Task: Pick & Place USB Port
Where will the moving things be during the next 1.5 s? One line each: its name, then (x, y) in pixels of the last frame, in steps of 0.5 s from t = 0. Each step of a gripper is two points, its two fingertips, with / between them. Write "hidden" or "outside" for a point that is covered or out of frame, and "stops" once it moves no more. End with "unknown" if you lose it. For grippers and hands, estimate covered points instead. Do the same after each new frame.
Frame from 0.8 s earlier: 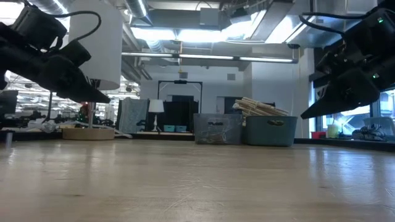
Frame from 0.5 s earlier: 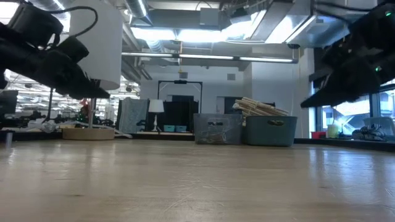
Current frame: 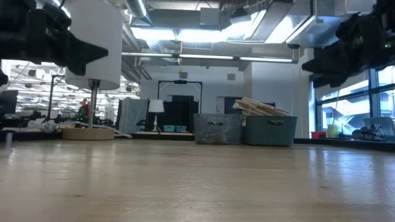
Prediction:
robot's right gripper: (302, 68)/(301, 69) (306, 51)/(306, 53) stops

